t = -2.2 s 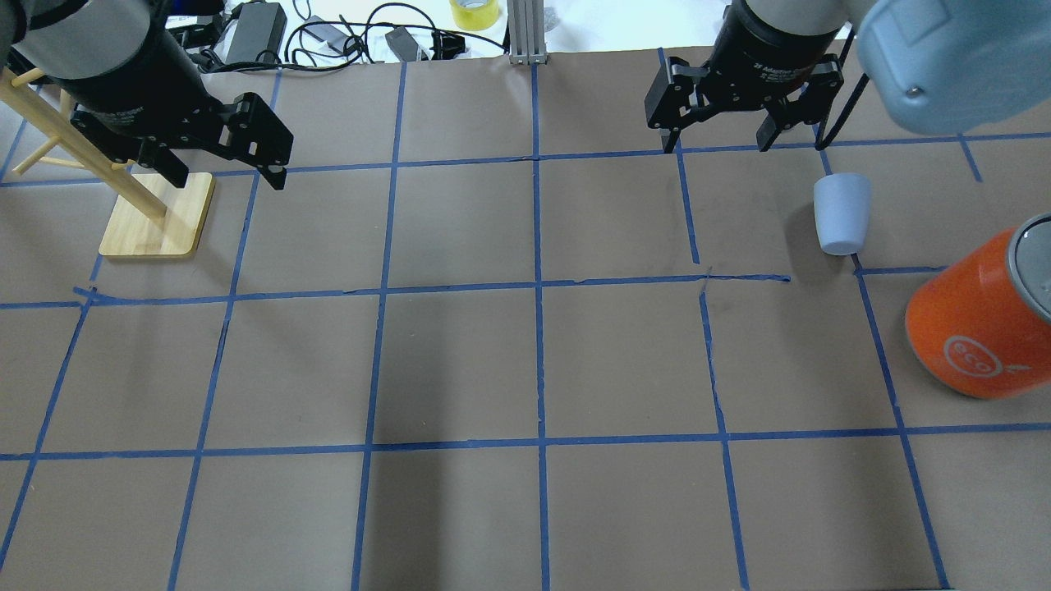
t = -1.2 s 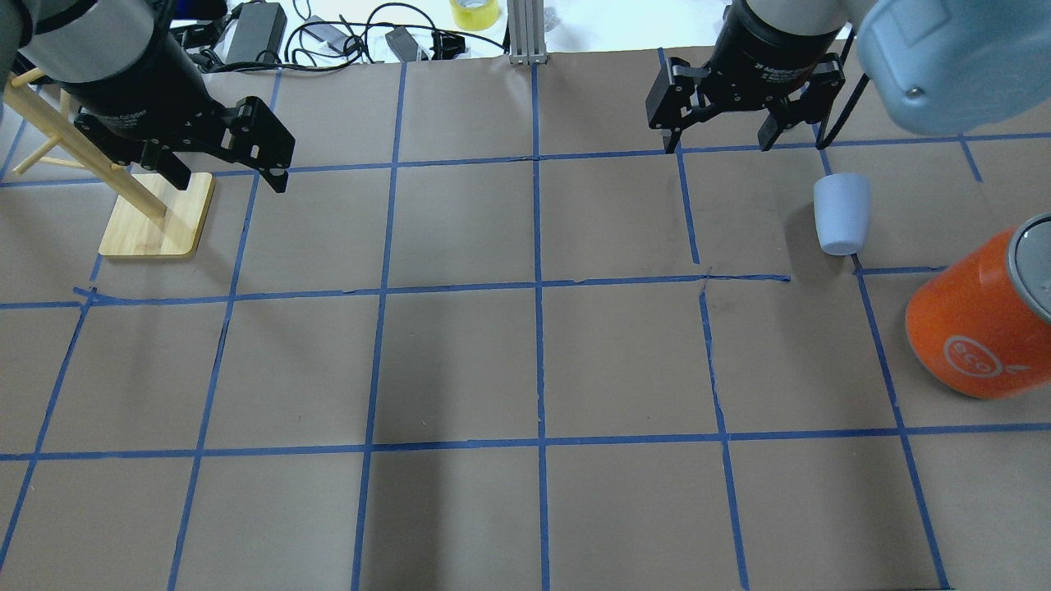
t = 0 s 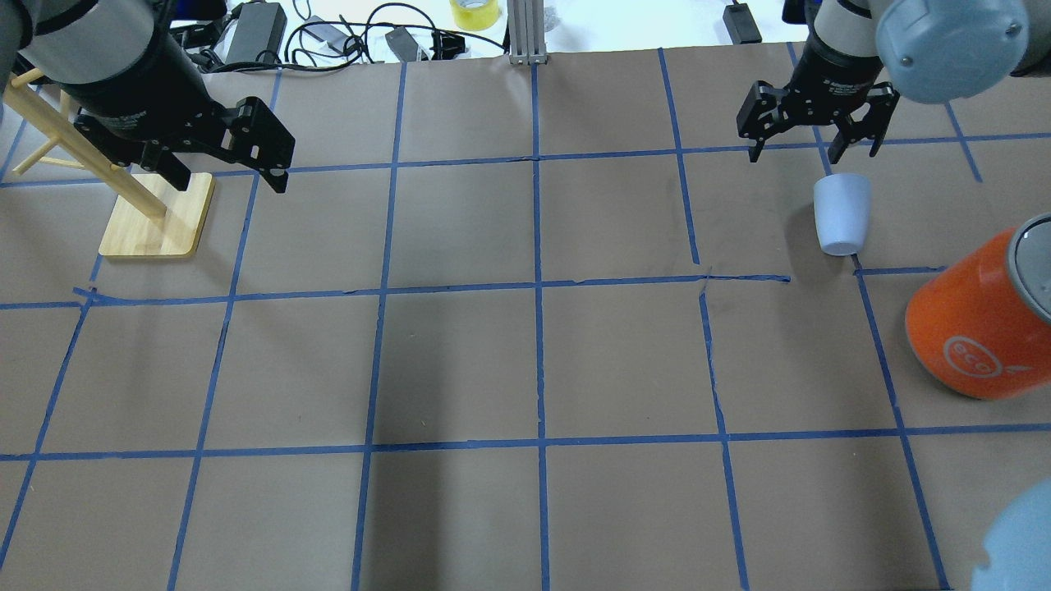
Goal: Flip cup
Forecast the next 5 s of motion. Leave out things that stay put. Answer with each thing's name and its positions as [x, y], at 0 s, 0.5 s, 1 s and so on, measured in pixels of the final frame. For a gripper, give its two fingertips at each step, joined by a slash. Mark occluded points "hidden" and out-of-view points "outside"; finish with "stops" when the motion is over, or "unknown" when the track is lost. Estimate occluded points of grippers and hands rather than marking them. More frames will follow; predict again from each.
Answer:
pale blue cup: [841, 213] [841, 213] [841, 213] [841, 213] [789, 204] [736, 194] [636, 200] [556, 224] [523, 236] [502, 247] [502, 251]
robot's right gripper: [755, 155]/[828, 157] [810, 179]/[873, 182] [817, 212]/[873, 212] [816, 215]/[871, 215] [814, 208]/[863, 207] [724, 196]/[769, 185] [617, 212]/[653, 185] [549, 248]/[559, 204] [523, 264]/[515, 218] [506, 267]/[496, 223] [509, 277]/[497, 228]

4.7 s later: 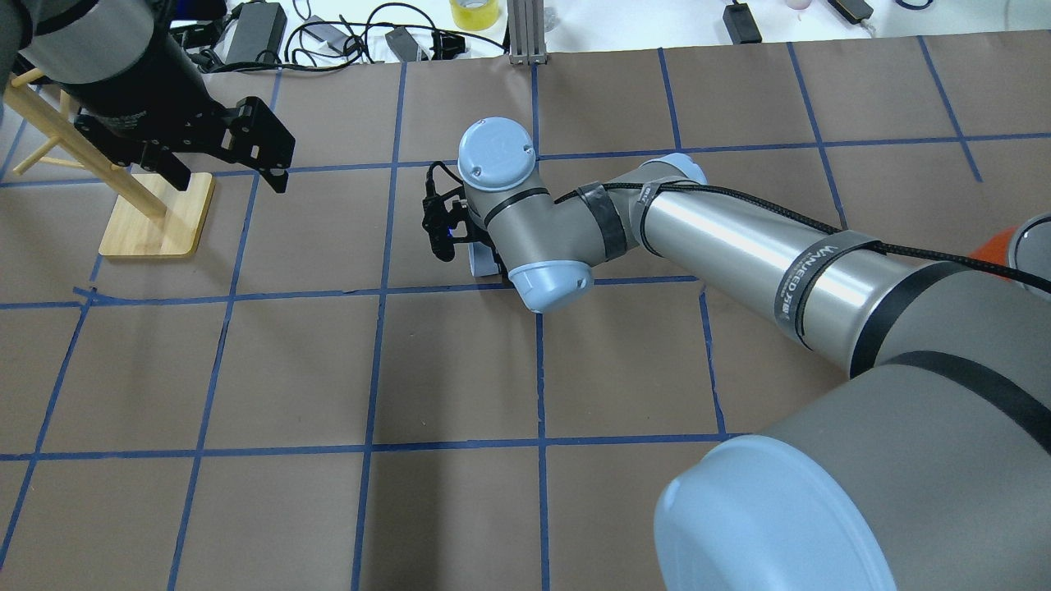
pale blue cup: [502, 250] [502, 251] [502, 251] [502, 251] [502, 251] [502, 251] [502, 251] [502, 251] [502, 251] [506, 246] [476, 221]
robot's left gripper: [191, 184]/[280, 184] [191, 183]/[280, 184] [191, 184]/[280, 184] [201, 186]/[288, 185] [274, 197]/[344, 185] [375, 221]/[425, 198] [425, 230]/[464, 202] [458, 248]/[491, 214] [475, 253]/[506, 217] [502, 232]/[508, 222] [495, 189]/[497, 186]
robot's right gripper: [506, 271]/[496, 227] [509, 278]/[497, 227] [518, 269]/[506, 212] [567, 233]/[563, 161] [627, 207]/[650, 130] [649, 188]/[721, 136] [642, 176]/[733, 158] [661, 161]/[754, 153] [715, 137]/[809, 140] [719, 149]/[814, 156] [723, 159]/[819, 165]

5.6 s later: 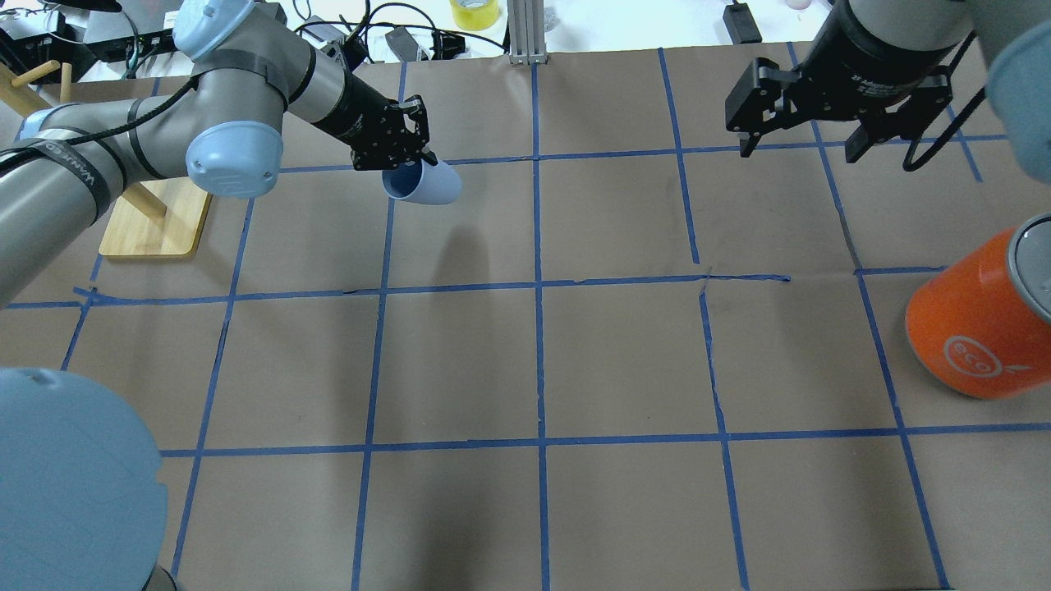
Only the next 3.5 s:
pale blue cup: [422, 181] [337, 170] [297, 175] [304, 176] stops
robot's left gripper: [432, 163]/[434, 161] [330, 160]/[333, 159] [307, 172]/[310, 172] [311, 180]/[318, 181] [284, 163]/[332, 169] [266, 137]/[330, 146] [248, 137]/[329, 149] [229, 161]/[316, 174]
robot's right gripper: [746, 148]/[842, 154] [760, 144]/[857, 150] [732, 156]/[827, 152] [719, 160]/[812, 155] [718, 143]/[811, 139] [708, 101]/[799, 96] [707, 112]/[797, 107] [709, 131]/[799, 126]

